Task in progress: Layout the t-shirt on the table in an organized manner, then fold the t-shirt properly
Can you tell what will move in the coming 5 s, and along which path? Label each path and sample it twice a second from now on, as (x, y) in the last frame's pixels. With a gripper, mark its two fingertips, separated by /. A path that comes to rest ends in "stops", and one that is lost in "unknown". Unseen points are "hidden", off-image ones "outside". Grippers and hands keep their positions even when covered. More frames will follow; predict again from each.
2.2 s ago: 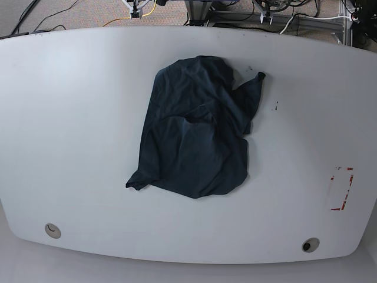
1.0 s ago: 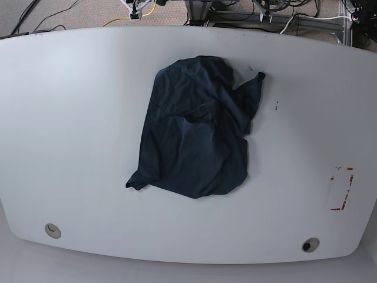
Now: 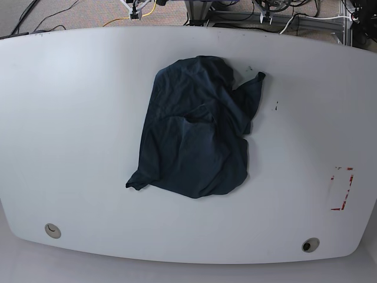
robot's left gripper: (265, 5)/(260, 4) (265, 5)/(260, 4) (265, 6)/(260, 5) (265, 6)/(260, 5) (265, 7)/(260, 6) (264, 6)/(259, 5) outside outside outside (286, 2)/outside outside
robot's right gripper: outside (145, 0)/outside (145, 0)/(142, 0) (145, 1)/(141, 1) (145, 2)/(141, 2) (146, 1)/(142, 1) (144, 4)/(141, 4) (140, 0)/(136, 0) outside (130, 7)/(127, 7) outside

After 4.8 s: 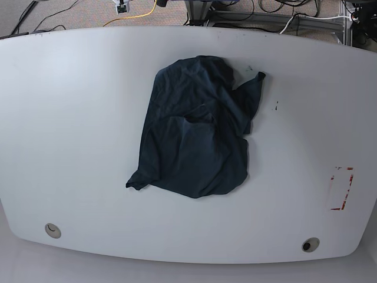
robot's left gripper: outside outside outside outside (294, 6)/(287, 2) (302, 8)/(295, 4) (304, 16)/(297, 11) (303, 21)/(296, 17) (299, 38)/(292, 33) (304, 42)/(297, 37) (299, 36)/(293, 32)
robot's right gripper: outside outside (113, 2)/(109, 3) (111, 14)/(107, 15) (111, 22)/(102, 24) (111, 17)/(103, 18) (107, 18)/(98, 20) (99, 21)/(91, 22) (105, 30)/(97, 31) (113, 30)/(105, 31) (112, 29)/(105, 29)

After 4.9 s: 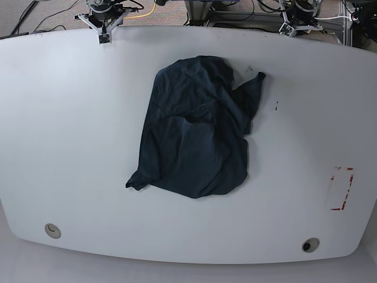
robot's left gripper: (296, 38)/(290, 34) (292, 25)/(286, 21) (290, 17)/(283, 12) (297, 17)/(290, 12) (302, 17)/(294, 12) (301, 20)/(293, 16) (303, 42)/(295, 38) (301, 57)/(292, 54) (301, 74)/(292, 71) (288, 77)/(279, 74) (282, 80)/(272, 76)
robot's right gripper: (112, 30)/(104, 30) (111, 22)/(104, 22) (113, 9)/(105, 9) outside outside (119, 2)/(110, 3) (118, 22)/(109, 23) (118, 39)/(109, 40) (117, 62)/(108, 63) (145, 77)/(135, 79) (155, 79)/(146, 80)

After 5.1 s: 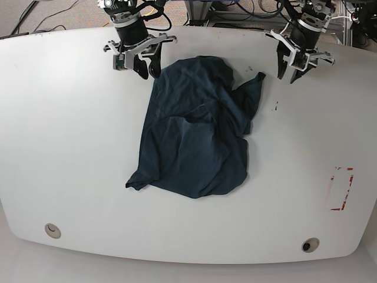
robot's left gripper: (289, 84)/(279, 80) (295, 86)/(285, 82) (297, 86)/(288, 83) (298, 84)/(288, 81) (298, 85)/(288, 81) (298, 85)/(288, 82) (291, 82)/(282, 78) (269, 68)/(261, 63) (272, 78)/(255, 67) (267, 82)/(250, 70) (264, 91)/(247, 80)
robot's right gripper: (156, 78)/(147, 79) (163, 76)/(145, 76) (167, 87)/(150, 88) (163, 91)/(147, 91) (164, 93)/(148, 93) (177, 91)/(161, 92) (168, 92)/(167, 92) (166, 91)/(165, 91) (165, 91)/(164, 91) (165, 92)/(164, 92) (164, 96)/(164, 96)

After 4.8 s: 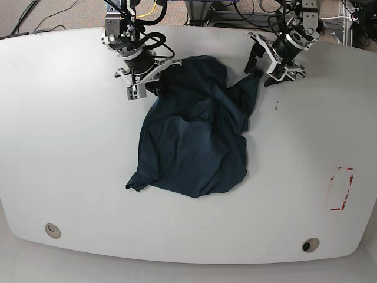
dark blue t-shirt: (194, 129) (193, 130) (192, 133) (192, 143) (193, 157) (196, 188) (177, 218) (172, 240) (168, 252) (166, 260) (165, 267)
robot's left gripper: (264, 86)/(248, 75) (257, 94)/(252, 91) (254, 100)/(253, 99) (268, 122)/(267, 121) (288, 175)/(287, 174) (305, 217)/(304, 217) (315, 262)/(314, 262) outside outside outside outside
robot's right gripper: (164, 97)/(163, 97) (164, 100)/(163, 100) (162, 105)/(162, 105) (150, 131)/(150, 131) (118, 171)/(117, 171) (95, 200)/(94, 200) (74, 246)/(74, 247) outside outside outside outside

